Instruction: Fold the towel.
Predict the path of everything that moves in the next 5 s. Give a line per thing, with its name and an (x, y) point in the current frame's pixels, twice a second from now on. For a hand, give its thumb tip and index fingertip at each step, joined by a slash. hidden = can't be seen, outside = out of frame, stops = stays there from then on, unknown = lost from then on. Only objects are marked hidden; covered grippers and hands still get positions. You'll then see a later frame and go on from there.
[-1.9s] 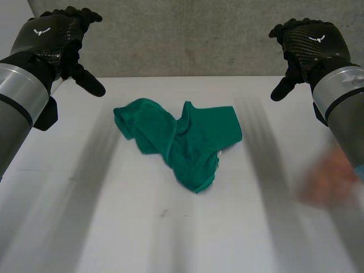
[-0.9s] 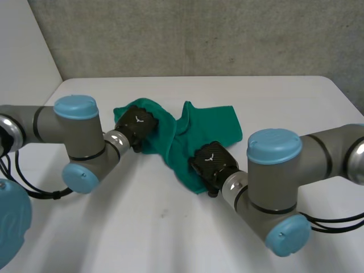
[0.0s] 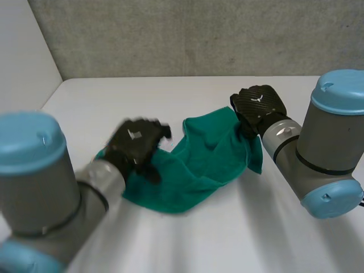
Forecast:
green towel: (185, 162) (189, 168) (182, 103) (180, 96) (182, 127) (183, 159) (190, 153) (196, 147) (196, 149) (191, 155) (185, 161)
left robot hand: (157, 181)/(169, 135) (144, 173)/(159, 147) (124, 132)/(132, 107) (116, 124)/(121, 102) (117, 137)/(122, 121) (117, 151)/(123, 139) (115, 150)/(121, 137) (112, 150)/(118, 135) (106, 161)/(113, 141) (97, 180)/(106, 154) (88, 198)/(100, 167)
right robot hand: (249, 136)/(237, 114) (246, 151)/(229, 124) (258, 108)/(246, 88) (268, 105)/(257, 88) (276, 128)/(264, 111) (284, 151)/(271, 134) (277, 152)/(265, 135) (270, 154)/(259, 136) (269, 158)/(258, 141) (272, 164)/(260, 148) (274, 170)/(262, 155)

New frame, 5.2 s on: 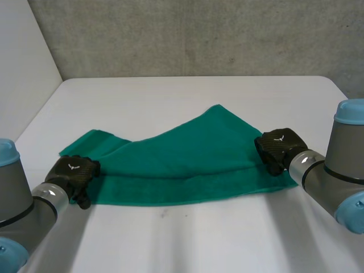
green towel: (183, 164) (183, 164) (183, 164) (183, 164) (187, 161) (199, 159) (204, 191) (202, 197) (198, 195) (196, 192) (195, 189)
left robot hand: (85, 206)/(97, 172) (88, 202)/(100, 172) (89, 198)/(100, 171) (90, 200)/(100, 172) (88, 185)/(96, 170) (77, 171)/(83, 155) (79, 176)/(85, 163) (79, 175)/(85, 162) (79, 171)/(85, 157) stops
right robot hand: (275, 173)/(262, 158) (275, 173)/(262, 158) (275, 174)/(261, 159) (274, 175)/(261, 159) (276, 174)/(263, 158) (283, 173)/(269, 155) (285, 191)/(270, 168) (291, 213)/(274, 183) (298, 235)/(278, 197) (305, 236)/(284, 200) (311, 222)/(291, 194)

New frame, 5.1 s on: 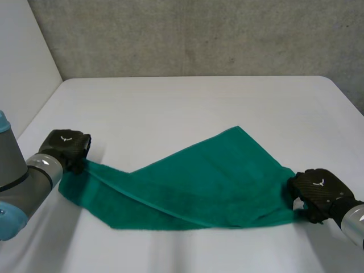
green towel: (195, 188) (193, 186) (191, 184) (192, 181) (193, 146) (187, 42) (194, 138) (194, 170) (195, 155) (198, 151) (200, 150)
left robot hand: (79, 171)/(85, 158) (80, 172)/(86, 158) (81, 173)/(87, 159) (79, 173)/(86, 158) (76, 172)/(85, 156) outside (95, 167)/(102, 150) (68, 201)/(88, 172) (98, 149)/(108, 126) (102, 130)/(111, 99) (107, 142)/(117, 103)
right robot hand: (313, 220)/(293, 193) (314, 216)/(295, 191) (316, 211)/(296, 190) (327, 205)/(304, 185) (340, 198)/(313, 180) outside (302, 167)/(288, 149) (334, 200)/(306, 178) (296, 149)/(282, 129) (299, 144)/(288, 109) (297, 157)/(288, 124)

